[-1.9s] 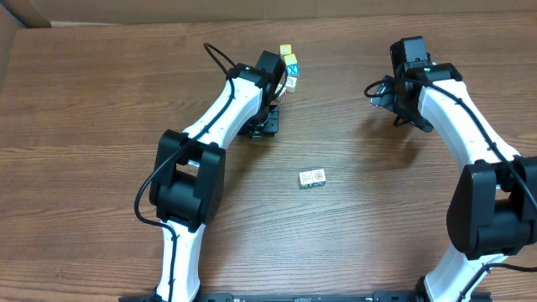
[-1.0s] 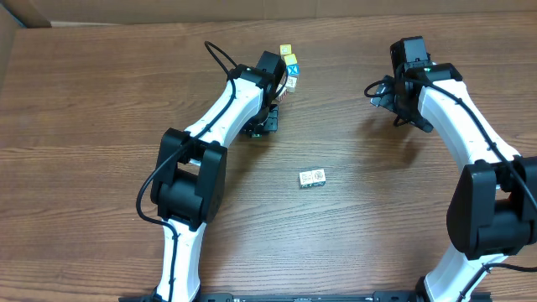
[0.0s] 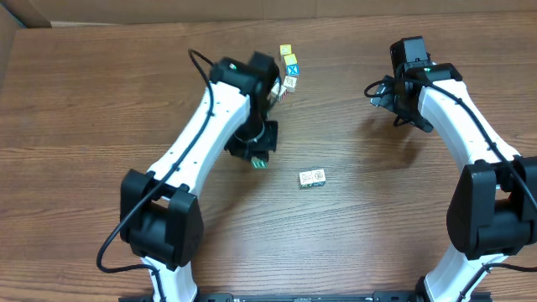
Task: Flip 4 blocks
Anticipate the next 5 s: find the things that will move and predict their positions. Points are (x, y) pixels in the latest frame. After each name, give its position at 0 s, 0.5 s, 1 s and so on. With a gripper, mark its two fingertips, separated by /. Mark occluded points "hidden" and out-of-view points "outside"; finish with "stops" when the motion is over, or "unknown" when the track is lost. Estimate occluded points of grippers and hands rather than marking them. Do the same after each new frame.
yellow-topped wooden block: (259, 161) (263, 189) (264, 204) (263, 209) (263, 209) (263, 209) (263, 209) (268, 206) (281, 200) (286, 197) (286, 197)
robot's left gripper: (257, 161)/(262, 161) (259, 178)/(280, 178) (263, 178)/(264, 178) (248, 204)/(248, 204) (246, 219)/(246, 219) (234, 199)/(234, 199) (242, 211)/(242, 211) (254, 219)/(254, 219) (275, 194)/(275, 194) (263, 201)/(263, 201) (275, 207)/(275, 207)

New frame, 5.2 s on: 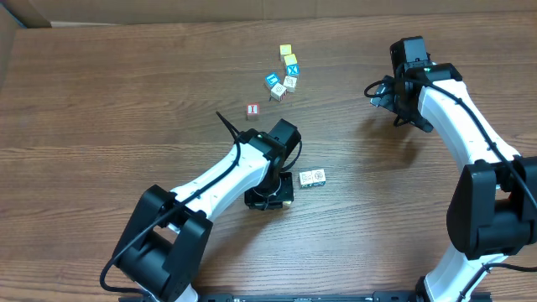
yellow-topped wooden block: (286, 197) hidden hidden hidden hidden hidden hidden hidden (296, 183) stops
robot's left gripper: (276, 208)/(276, 208) (280, 208)/(280, 208) (285, 202)/(285, 202) (290, 195)/(290, 195) (289, 196)/(289, 196) (280, 186)/(280, 186) (283, 192)/(283, 192) (285, 188)/(286, 188) (266, 173)/(268, 173) (230, 159)/(233, 158) (220, 136)/(222, 136)

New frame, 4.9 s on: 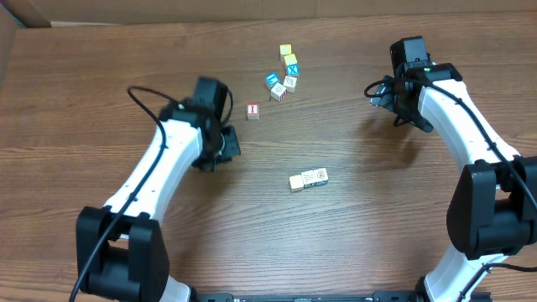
red letter I block: (253, 112) (253, 112) (253, 112) (253, 112) hidden (249, 116) (241, 130) (257, 165) (273, 186) stops
robot's left gripper: (223, 154)/(225, 154) (204, 93)/(226, 87) (225, 102)/(247, 97) (243, 114)/(262, 111) (247, 112)/(260, 111) (249, 116)/(254, 115) (235, 126)/(240, 126) (256, 169)/(261, 169) (271, 183)/(276, 183) (266, 185)/(280, 183) (259, 179)/(264, 178)

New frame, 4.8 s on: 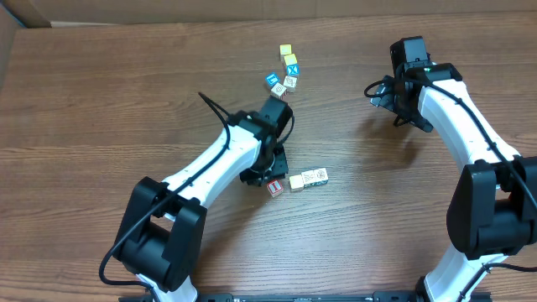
red letter I block: (275, 188) (275, 188) (277, 188) (281, 186) (284, 185) stops
robot's left gripper: (261, 178)/(275, 175) (254, 188)/(254, 188) (264, 190)/(264, 190) (271, 187)/(271, 187) (273, 184)/(273, 184) (271, 181)/(271, 181) (255, 169)/(255, 169) (256, 172)/(256, 172) (261, 174)/(262, 174) (264, 181)/(264, 181) (268, 182)/(268, 182)
robot's right gripper: (385, 101)/(422, 119) (385, 101)/(422, 119) (385, 101)/(422, 119) (385, 101)/(422, 119) (385, 101)/(422, 119) (380, 109)/(412, 122) (401, 122)/(401, 122) (372, 146)/(372, 146) (353, 164)/(353, 165) (351, 166)/(351, 166) (345, 171)/(345, 171)

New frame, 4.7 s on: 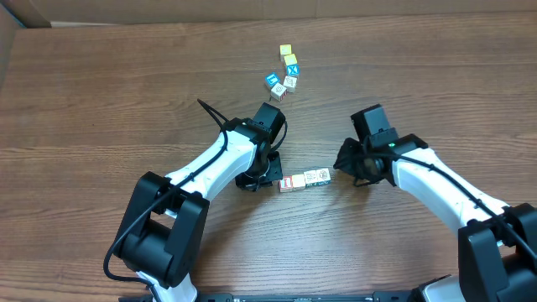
yellow-topped wooden block: (299, 182) (299, 182) (299, 182) (299, 182) (299, 182) (291, 182) (283, 181) stops
red letter I block: (286, 184) (286, 184) (286, 184) (286, 184) (286, 184) (279, 184) (270, 182) stops
white patterned block: (310, 179) (310, 179) (310, 179) (310, 179) (310, 179) (303, 180) (295, 180) stops
white block with round picture: (323, 176) (323, 176) (323, 176) (323, 176) (323, 176) (316, 179) (308, 181) stops
robot's left gripper: (265, 183)/(265, 183) (268, 185)/(268, 185) (266, 187)/(266, 187) (268, 185)/(268, 185) (270, 186)/(270, 186) (267, 184)/(267, 184) (257, 177)/(257, 177) (247, 181)/(247, 181) (241, 174)/(241, 174) (240, 171)/(240, 171) (240, 169)/(240, 169)
robot's right gripper: (345, 164)/(345, 164) (343, 172)/(343, 172) (338, 172)/(338, 172) (336, 173)/(336, 173) (332, 173)/(332, 173) (327, 176)/(327, 176) (316, 179)/(317, 180) (327, 179)/(331, 181) (335, 169)/(336, 169) stops

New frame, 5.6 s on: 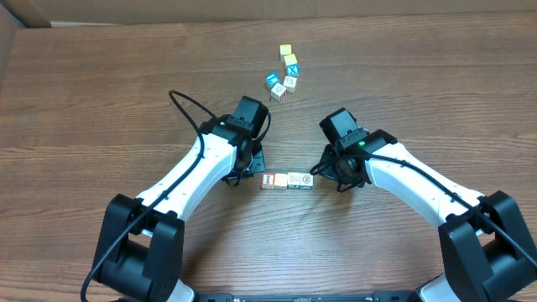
red letter I block: (268, 181) (268, 181) (268, 181) (268, 181) (268, 181) (268, 181) (269, 181) (269, 180) (269, 177) (270, 171) (266, 169)
white block with round picture: (306, 181) (306, 181) (306, 181) (306, 181) (306, 181) (306, 181) (307, 181) (307, 181) (307, 181) (305, 183) (297, 190)
robot's left gripper: (244, 170)/(244, 170) (247, 178)/(247, 178) (251, 177)/(251, 177) (252, 181)/(252, 181) (254, 179)/(254, 179) (254, 181)/(254, 181) (258, 179)/(258, 179) (259, 178)/(259, 178) (259, 173)/(259, 173) (260, 165)/(260, 165) (258, 160)/(258, 160)
robot's right gripper: (334, 172)/(334, 172) (331, 175)/(331, 175) (324, 176)/(324, 176) (322, 177)/(322, 177) (319, 176)/(319, 176) (319, 176)/(319, 176) (317, 176)/(318, 176) (316, 176)/(316, 176) (315, 177)/(316, 177) (314, 180)/(314, 180) (307, 190)/(307, 190)

